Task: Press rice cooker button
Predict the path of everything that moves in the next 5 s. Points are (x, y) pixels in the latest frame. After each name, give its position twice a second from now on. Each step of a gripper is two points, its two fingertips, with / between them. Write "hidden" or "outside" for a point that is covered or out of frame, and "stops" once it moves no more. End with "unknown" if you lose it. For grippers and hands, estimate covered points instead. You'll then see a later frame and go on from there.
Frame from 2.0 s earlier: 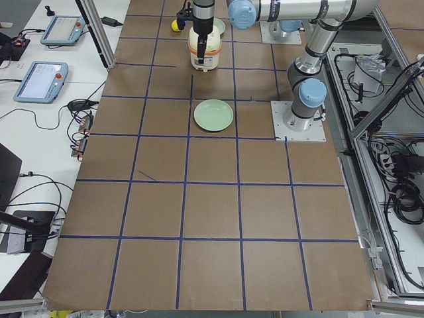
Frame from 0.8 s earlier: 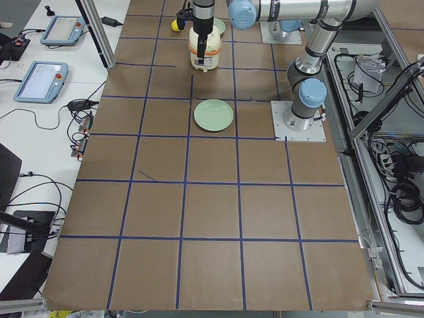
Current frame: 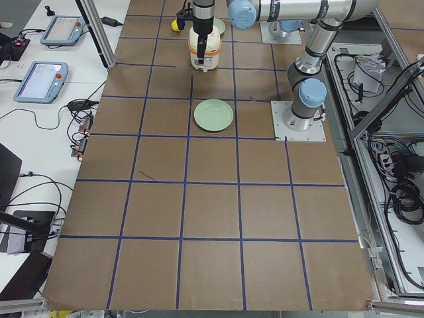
robot's right gripper: outside outside outside outside outside outside (208, 9)/(208, 9) (207, 16)/(207, 16) (205, 19)/(205, 19) stops

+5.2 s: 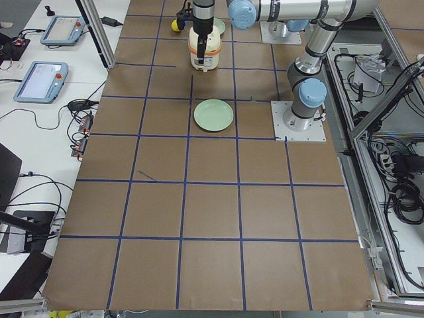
white rice cooker lid: (205, 36) (205, 36) (205, 36) (205, 36) (205, 36) (205, 33) (205, 30) stops
robot's right gripper: (205, 22)/(205, 22) (205, 22)/(205, 22) (206, 23)/(206, 22) (206, 23)/(206, 23) (205, 23)/(206, 23) (203, 19)/(203, 18) (202, 8)/(203, 7) outside outside outside outside

